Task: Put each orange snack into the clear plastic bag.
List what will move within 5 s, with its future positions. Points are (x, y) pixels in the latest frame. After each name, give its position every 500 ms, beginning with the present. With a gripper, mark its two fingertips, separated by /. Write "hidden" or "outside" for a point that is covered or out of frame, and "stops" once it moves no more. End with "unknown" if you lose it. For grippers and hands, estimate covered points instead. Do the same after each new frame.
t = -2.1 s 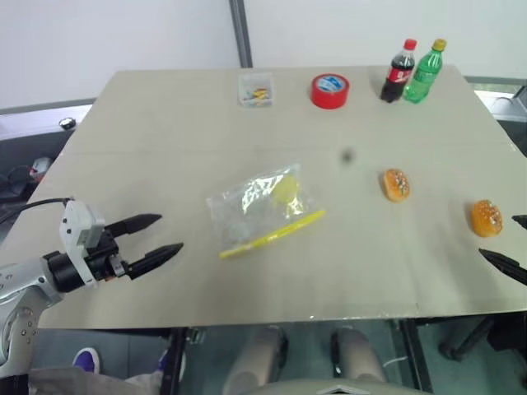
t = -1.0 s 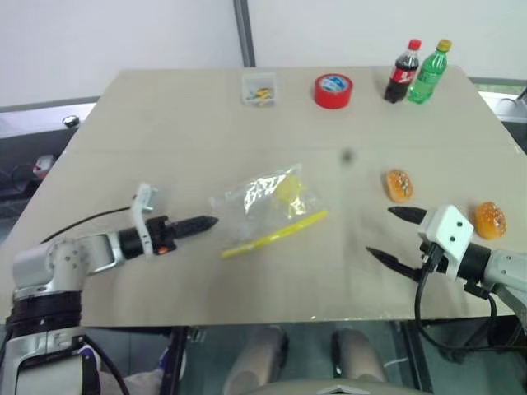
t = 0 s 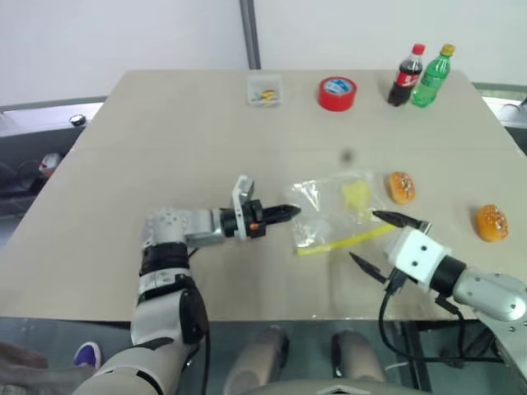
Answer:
clear plastic bag with yellow zipper: (339, 211) (331, 182) (319, 165) (301, 157) (285, 155) (294, 156) (306, 157) (310, 165) (297, 172) (292, 174) (293, 173)
oval orange bun with sprinkles: (403, 188) (396, 185) (393, 184) (389, 183) (389, 183) hidden hidden hidden (385, 181) hidden hidden
round orange bun with sprinkles: (492, 223) (485, 218) (482, 216) (477, 214) (478, 214) (476, 213) stops
left gripper: (301, 209)/(299, 211) (307, 178)/(306, 181) (299, 160)/(298, 163) (281, 155)/(281, 157) (268, 152)/(268, 155) (268, 155)/(268, 158) (269, 159)/(269, 162) (275, 170)/(277, 176) (296, 170)/(305, 192) (301, 177)/(311, 201) (302, 176)/(314, 199)
right gripper: (349, 252)/(372, 212) (334, 213)/(361, 181) (317, 206)/(339, 175) (319, 196)/(343, 172) (330, 192)/(348, 174) (336, 177)/(349, 163) (342, 155)/(349, 148) (344, 144)/(347, 140) (325, 147)/(328, 144) (318, 150)/(321, 146) (320, 149)/(322, 146)

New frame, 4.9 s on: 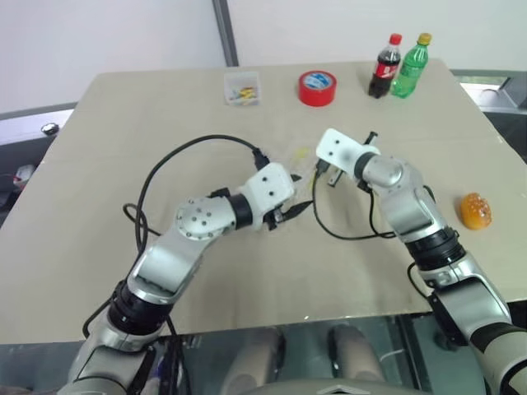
clear plastic bag with yellow zipper: (293, 174) (291, 172) (288, 169) (288, 164) (296, 160) (284, 168) (290, 168) (288, 171) (288, 170) (288, 172) (285, 178)
left gripper: (302, 178)/(314, 201) (301, 168)/(313, 191) (296, 162)/(310, 184) (294, 168)/(298, 172) (275, 163)/(278, 167) (274, 170)/(278, 174) (267, 173)/(270, 177) (266, 177)/(270, 181) (265, 180)/(269, 185) (266, 185)/(270, 190) (269, 201)/(272, 206)
right gripper: (320, 149)/(323, 146) (319, 148)/(321, 145) (317, 152)/(319, 149) (322, 154)/(325, 151) (346, 158)/(348, 155) (306, 162)/(309, 160) (318, 173)/(319, 170) (313, 170)/(315, 167) (317, 173)/(319, 171) (310, 181)/(312, 178) (301, 176)/(303, 172)

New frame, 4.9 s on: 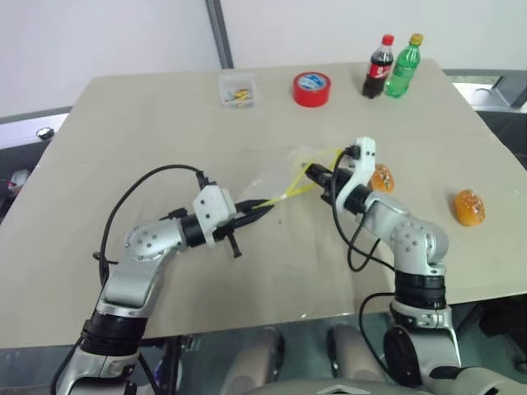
clear plastic bag with yellow zipper: (288, 176) (273, 187) (277, 173) (277, 154) (281, 151) (277, 164) (274, 188) (285, 185) (295, 175) stops
oval orange bun with sprinkles: (381, 179) (379, 179) (381, 179) (380, 179) (381, 175) (330, 176) (296, 187) (297, 190) (308, 184) stops
round orange bun with sprinkles: (469, 208) (467, 207) (469, 208) (469, 208) (467, 207) (469, 208) (467, 207) (469, 208) (473, 211) (469, 209) (436, 206)
left gripper: (271, 200)/(274, 205) (260, 207)/(263, 212) (260, 186)/(263, 190) (261, 167)/(264, 171) (264, 165)/(268, 169) (272, 176)/(275, 181) (276, 210)/(279, 215) (270, 195)/(275, 199) (274, 178)/(278, 182) (281, 176)/(285, 180) (279, 177)/(283, 181)
right gripper: (304, 169)/(306, 165) (290, 207)/(291, 204) (298, 192)/(311, 164) (347, 189)/(375, 166) (370, 182)/(392, 171) (321, 182)/(340, 171) (290, 195)/(306, 181) (303, 201)/(324, 182) (424, 202)/(453, 191) (457, 208)/(482, 201) (425, 206)/(448, 198)

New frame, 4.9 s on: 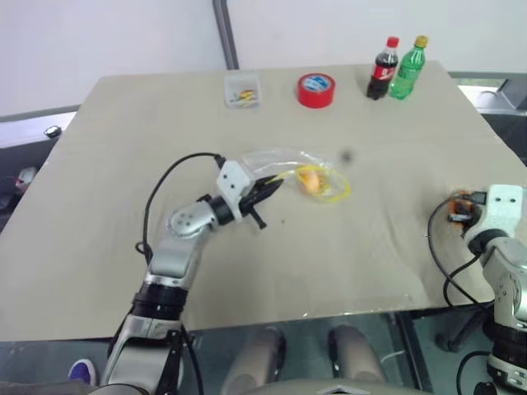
clear plastic bag with yellow zipper: (296, 174) (290, 178) (274, 189) (278, 189) (280, 187) (285, 178) (303, 140) (309, 174) (309, 190) stops
oval orange bun with sprinkles: (311, 181) (307, 184) (289, 190) (286, 193) (284, 191) (287, 180) (303, 145) (313, 170) (313, 183) hidden hidden
round orange bun with sprinkles: (463, 208) (329, 199) (300, 200) (297, 197) (298, 192) (304, 181) (323, 140) (331, 173) hidden hidden hidden
left gripper: (279, 175)/(283, 179) (277, 184)/(281, 188) (273, 212)/(276, 217) (265, 196)/(269, 200) (261, 185)/(266, 189) (261, 171)/(266, 175) (268, 121)/(274, 125) (277, 161)/(281, 165) (282, 181)/(285, 186) (282, 184)/(285, 189) (282, 186)/(285, 190)
right gripper: (451, 208)/(475, 200) (322, 197)/(338, 190) (290, 197)/(303, 188) (302, 205)/(316, 185) (310, 207)/(325, 182) (323, 187)/(333, 170) (358, 115)/(360, 111) (355, 187)/(365, 169) (300, 196)/(309, 170) (288, 190)/(292, 174) (289, 188)/(290, 183)

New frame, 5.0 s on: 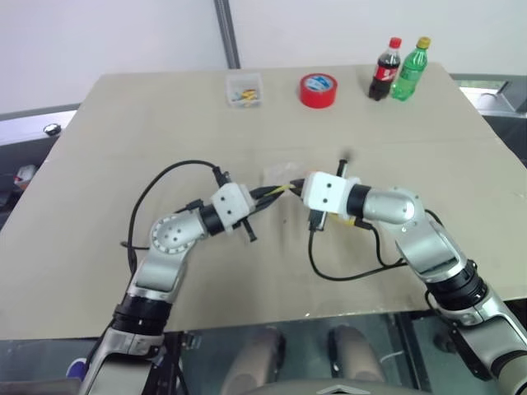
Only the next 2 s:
clear plastic bag with yellow zipper: (306, 193) (311, 173) (315, 154) (319, 158) (317, 193)
oval orange bun with sprinkles: hidden hidden (322, 165) (324, 165) (322, 181)
round orange bun with sprinkles: hidden hidden (344, 163) (346, 165) (343, 183)
left gripper: (282, 186)/(285, 190) (278, 156)/(282, 160) (274, 125)/(279, 130) (259, 138)/(269, 152) (231, 197)/(250, 228)
right gripper: (289, 188)/(290, 183) (329, 157)/(330, 152) (368, 127)/(371, 122) (385, 154)/(395, 138) (394, 237)/(416, 202)

